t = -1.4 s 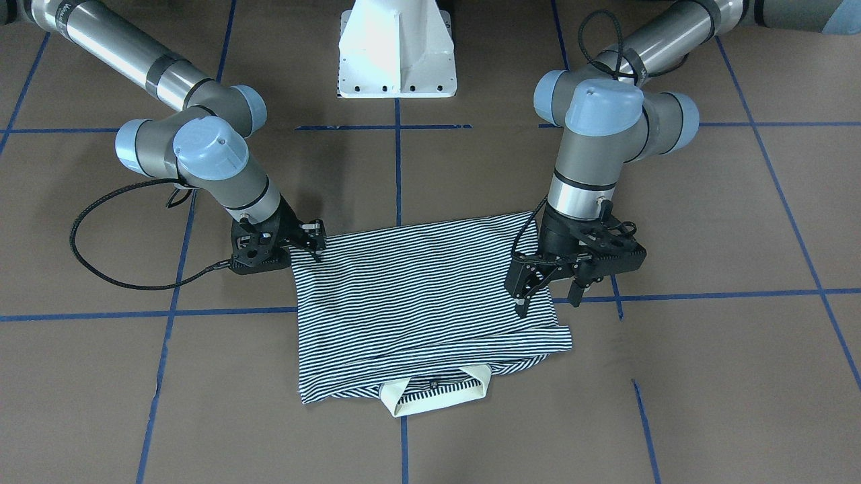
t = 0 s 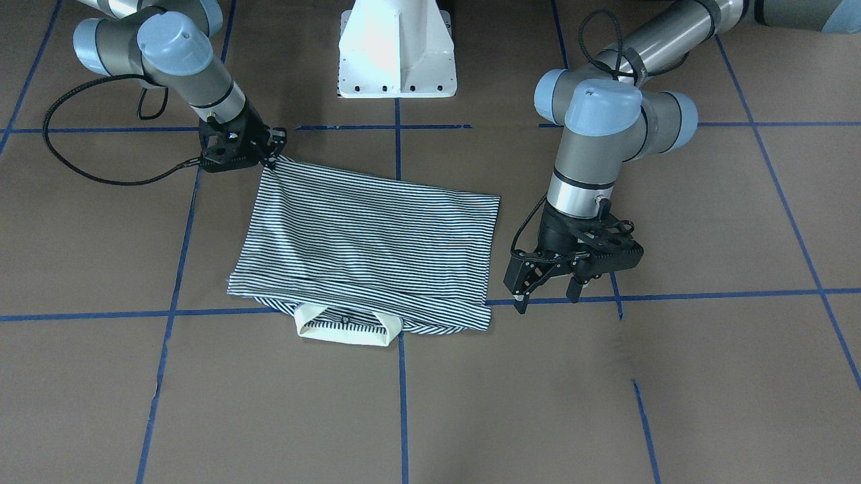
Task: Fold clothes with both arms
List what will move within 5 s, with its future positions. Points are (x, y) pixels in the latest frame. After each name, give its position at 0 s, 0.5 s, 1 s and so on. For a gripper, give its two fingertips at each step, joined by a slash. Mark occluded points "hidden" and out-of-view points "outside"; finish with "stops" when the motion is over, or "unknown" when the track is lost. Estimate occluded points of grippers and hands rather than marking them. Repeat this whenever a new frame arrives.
striped shirt with white collar: (369, 250) (356, 232) (343, 215) (330, 197) (330, 196) (330, 196) (330, 196) (330, 196) (350, 207) (376, 220) (398, 235)
robot's left gripper: (569, 304)/(520, 313) (558, 292)/(509, 299) (533, 257)/(486, 263) (491, 159)/(454, 170) (472, 159)/(441, 175) (476, 171)/(449, 188) (471, 173)/(446, 188) (465, 176)/(447, 186) (458, 182)/(457, 183) (494, 224)/(493, 225) (514, 311)/(512, 312)
robot's right gripper: (273, 170)/(273, 170) (267, 108)/(267, 109) (277, 94)/(262, 97) (301, 115)/(257, 124) (296, 131)/(251, 140) (296, 132)/(250, 141) (295, 133)/(250, 141) (293, 134)/(248, 142) stops

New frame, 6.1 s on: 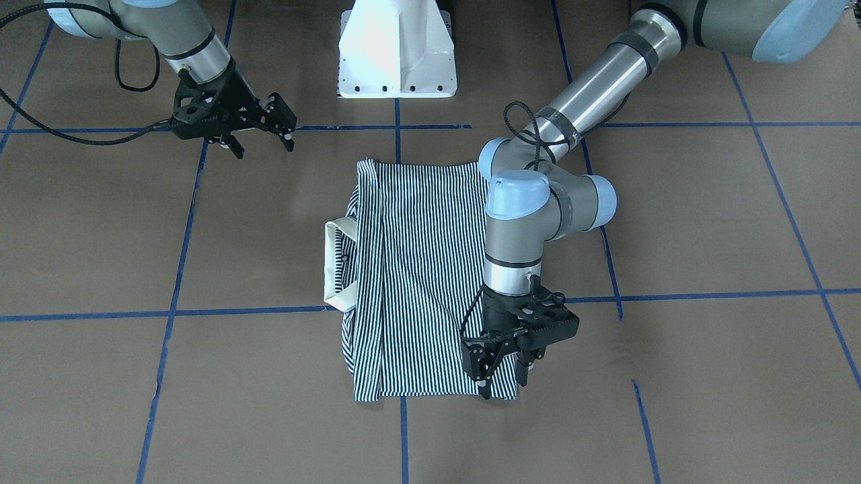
robot's left gripper: (516, 389)/(487, 399) (534, 365)/(485, 375) (567, 323)/(515, 322) (564, 299)/(511, 295) stops
robot's right gripper: (291, 150)/(245, 156) (315, 165)/(268, 172) (358, 172)/(311, 179) (383, 156)/(341, 167) (390, 164)/(360, 172) (380, 170)/(368, 173) (377, 172)/(369, 173) (369, 177)/(369, 177) (345, 181)/(345, 181) (329, 168)/(328, 168) (321, 169)/(316, 169)

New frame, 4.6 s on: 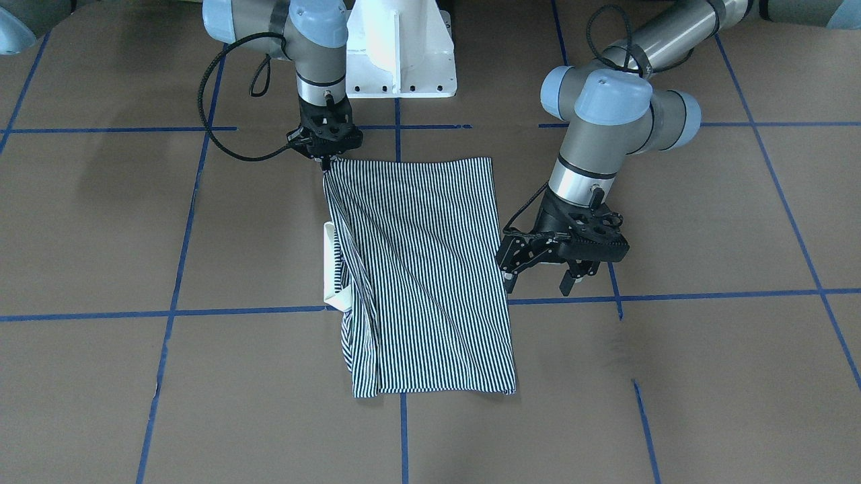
robot's left gripper: (561, 296)/(509, 293) (561, 297)/(508, 293) (560, 296)/(507, 293) (560, 297)/(507, 293) (560, 297)/(507, 293) (560, 297)/(507, 293) (557, 297)/(504, 293) (556, 296)/(503, 292) (554, 295)/(501, 291) (547, 287)/(494, 282) (536, 271)/(484, 265)
robot's right gripper: (326, 168)/(326, 168) (323, 168)/(314, 170) (332, 188)/(293, 194) (356, 245)/(307, 254) (367, 259)/(320, 269) (358, 263)/(310, 273) (329, 275)/(281, 283) (278, 289)/(225, 300) (322, 308)/(266, 321) (366, 329)/(310, 343) (372, 326)/(319, 339)

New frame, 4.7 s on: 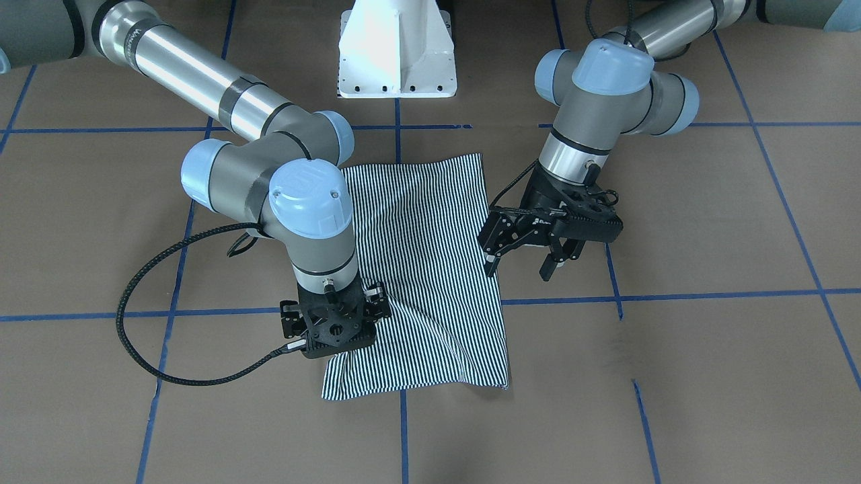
robot's left gripper: (541, 281)/(489, 276) (531, 263)/(479, 257) (523, 255)/(471, 247) (521, 252)/(469, 244) (520, 251)/(467, 243) (516, 239)/(466, 232) (517, 207)/(478, 217) (499, 176)/(469, 196) (490, 161)/(464, 180) stops
robot's right gripper: (371, 330)/(315, 342) (368, 326)/(316, 340) (356, 331)/(306, 345) (340, 339)/(289, 354) (307, 359)/(254, 376) (315, 356)/(259, 375) (328, 266)/(273, 279) (354, 215)/(302, 220) (359, 209)/(307, 213) stops

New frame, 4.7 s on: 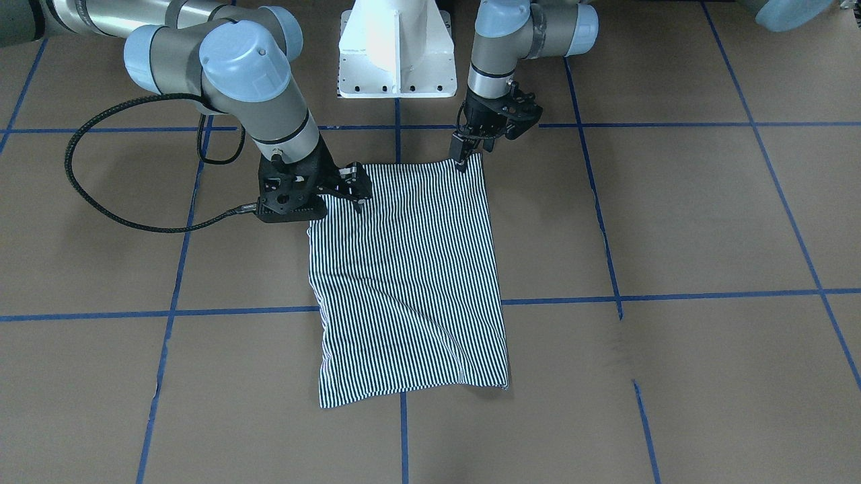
robot's left gripper: (486, 155)/(461, 173) (488, 158)/(465, 176) (485, 162)/(467, 175) (485, 162)/(467, 175) (479, 165)/(469, 173) (472, 166)/(471, 167) stops
robot's right gripper: (359, 209)/(307, 213) (357, 210)/(305, 214) (353, 211)/(302, 215) (351, 212)/(299, 215) (351, 212)/(299, 215) (348, 211)/(297, 214) (347, 203)/(302, 198) (365, 194)/(332, 174) (377, 183)/(351, 158) (378, 184)/(354, 157) (372, 188)/(349, 160)

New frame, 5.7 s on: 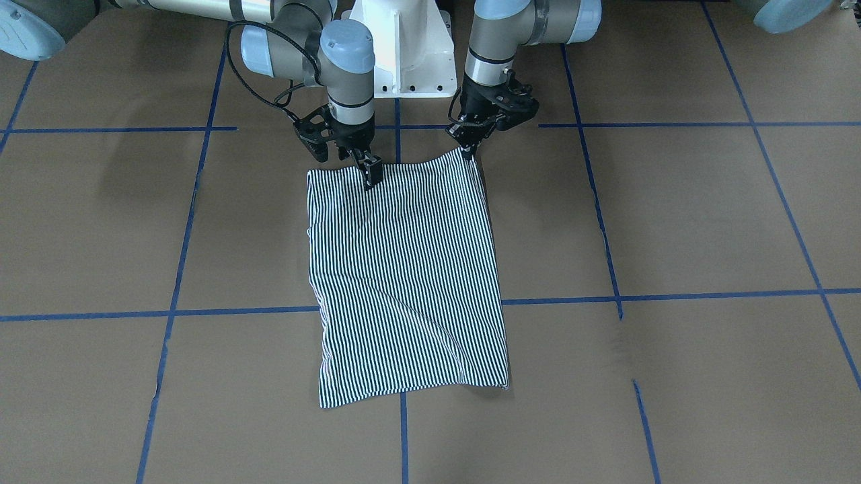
striped shirt with white collar: (409, 277) (407, 276) (406, 276) (406, 276) (406, 276) (406, 275) (407, 270) (409, 247) (410, 236) (411, 226) (414, 247)
robot's left gripper: (468, 161)/(467, 162) (469, 162)/(469, 162) (470, 162)/(469, 163) (469, 162)/(468, 163) (469, 162)/(468, 162) (468, 162)/(468, 162) (463, 153)/(463, 154) (455, 125)/(454, 125) (456, 93)/(455, 93) (464, 122)/(463, 123) (476, 210)/(475, 210)
robot's right gripper: (369, 187)/(345, 160) (367, 185)/(346, 160) (367, 184)/(350, 164) (365, 180)/(358, 172) (368, 181)/(363, 175) (368, 179)/(367, 178) (372, 175)/(371, 174) (372, 141)/(371, 140) (371, 122)/(370, 121) (372, 164)/(371, 163) (385, 232)/(384, 232)

